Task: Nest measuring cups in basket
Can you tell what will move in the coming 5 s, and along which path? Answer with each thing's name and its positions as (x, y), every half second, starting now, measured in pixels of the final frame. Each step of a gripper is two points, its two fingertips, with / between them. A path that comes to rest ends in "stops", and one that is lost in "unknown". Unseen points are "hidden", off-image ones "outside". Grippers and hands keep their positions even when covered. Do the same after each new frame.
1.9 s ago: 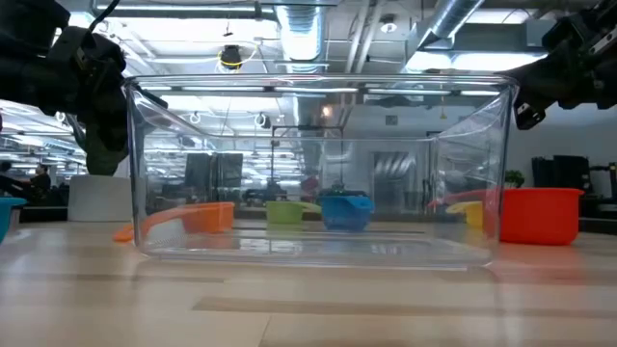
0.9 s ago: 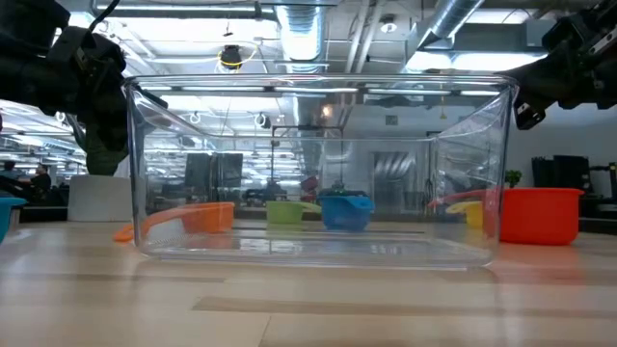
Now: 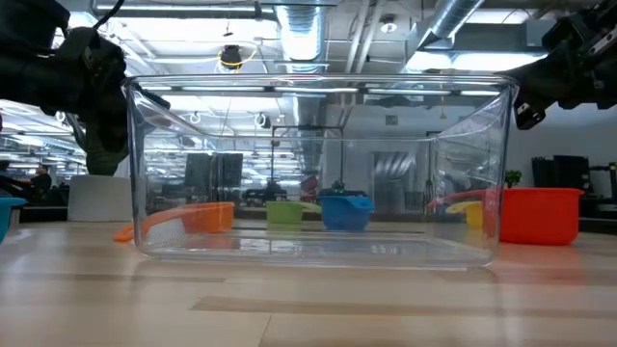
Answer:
red measuring cup: (526, 215) (526, 215) (526, 215) (526, 215) (526, 215) (526, 215) (526, 215) (526, 215) (526, 215) (526, 215) (539, 213)
robot's left gripper: (173, 122)/(171, 111) (173, 127)/(176, 111) (176, 37)/(171, 18) outside outside (453, 86)/(463, 76) (478, 150)/(489, 142) (483, 169)/(496, 163) (484, 185)/(497, 180) (487, 184)/(500, 180) (487, 186)/(501, 184)
robot's right gripper: (491, 82)/(490, 83) (493, 43)/(492, 45) outside outside outside outside outside stops

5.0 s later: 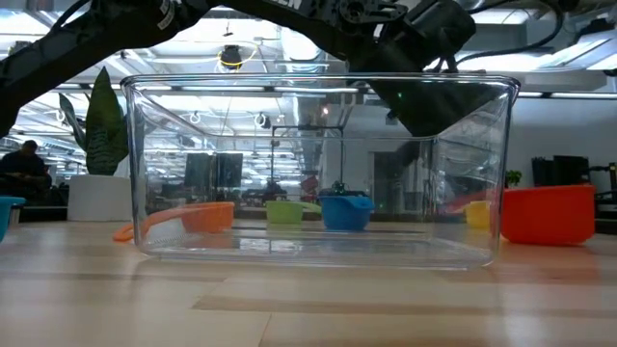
red measuring cup: (539, 213) (540, 216) (546, 216) (553, 216) (553, 216) (545, 216) (532, 215) (511, 72) (335, 70) (349, 156) (349, 181)
robot's left gripper: (487, 186)/(501, 184) (496, 181)/(512, 177) (483, 189)/(500, 186) (496, 180)/(515, 176) (495, 183)/(511, 180) (502, 203)/(521, 200) (510, 202)/(513, 201) (500, 80)/(500, 80) (355, 82)/(355, 82) (387, 146)/(387, 146) (387, 152)/(381, 151)

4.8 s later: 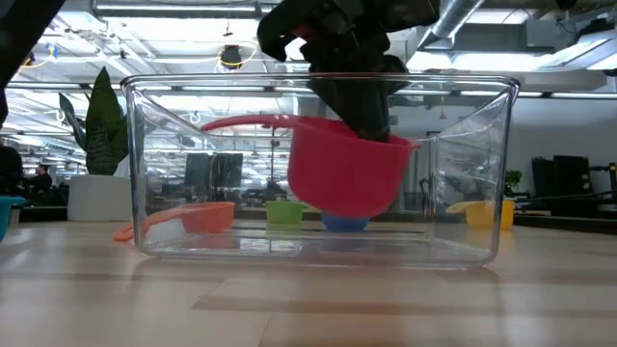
red measuring cup: (339, 164) (364, 206) stops
blue measuring cup: (346, 212) hidden hidden hidden hidden hidden hidden (403, 99) (394, 62) (372, 63) (358, 82)
robot's left gripper: (385, 152)/(383, 151) (382, 136)/(377, 136) (368, 125)/(371, 122) (376, 173)/(381, 171) (377, 179)/(383, 178) (368, 193)/(375, 192) (366, 222)/(374, 221) (432, 155)/(432, 154) (383, 57)/(383, 57) (330, 89)/(330, 89) (307, 102)/(307, 102)

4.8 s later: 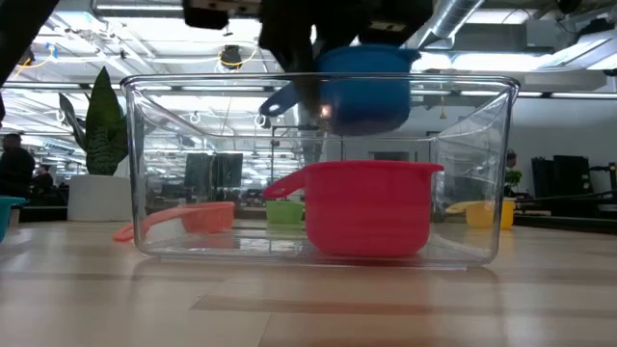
blue measuring cup: (357, 90) (361, 70) (364, 100) (370, 108) (367, 110) (365, 138) (362, 166) (360, 195) stops
robot's left gripper: (316, 112)/(316, 112) (313, 97)/(313, 97) (323, 121)/(316, 120) (334, 126)/(328, 125) (336, 128)/(330, 127) (357, 129)/(321, 122) (338, 143)/(302, 132) (272, 122)/(268, 117) (260, 130)/(260, 130) (241, 143)/(241, 143) (260, 172)/(260, 172)

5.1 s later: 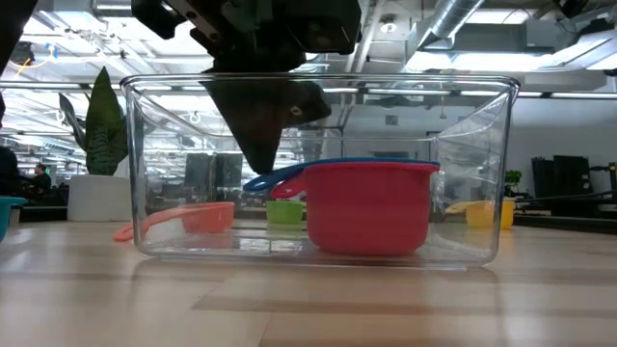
yellow measuring cup: (485, 214) (485, 214) (485, 214) (485, 214) (485, 214) (485, 214) (485, 214) (485, 214) (465, 212) (438, 214) (433, 215)
robot's left gripper: (264, 173)/(264, 173) (277, 179)/(277, 179) (270, 160)/(270, 160) (306, 129)/(306, 129) (391, 97)/(391, 97) (359, 91)/(359, 91) (290, 89)/(290, 89) (277, 83)/(277, 83) (278, 79)/(278, 79) (280, 79)/(280, 79) (267, 78)/(267, 78)
robot's right gripper: outside outside outside (532, 2)/(531, 3) (521, 11)/(521, 13) (473, 74)/(473, 74) (471, 137)/(472, 137) (475, 186)/(475, 186) (471, 206)/(471, 206) (406, 167)/(406, 167) (441, 51)/(441, 52)

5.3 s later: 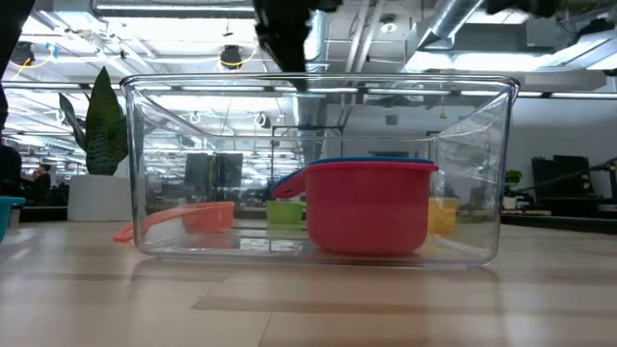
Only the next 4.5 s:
yellow measuring cup: (433, 215) (433, 215) (433, 215) (433, 215) (433, 215) (430, 217) (425, 209) (405, 148) (355, 62) (335, 80)
robot's left gripper: (307, 95)/(307, 95) (401, 70)/(401, 70) (467, 96)/(469, 94) (459, 129)/(474, 116) (446, 166)/(462, 161) (431, 209)/(446, 210) (431, 207)/(431, 207) (421, 124)/(421, 124) (349, 20)/(349, 20) (297, 64)/(297, 64)
robot's right gripper: (491, 13)/(491, 14) outside (541, 17)/(541, 18) (545, 20)/(545, 22) (547, 25)/(547, 26) stops

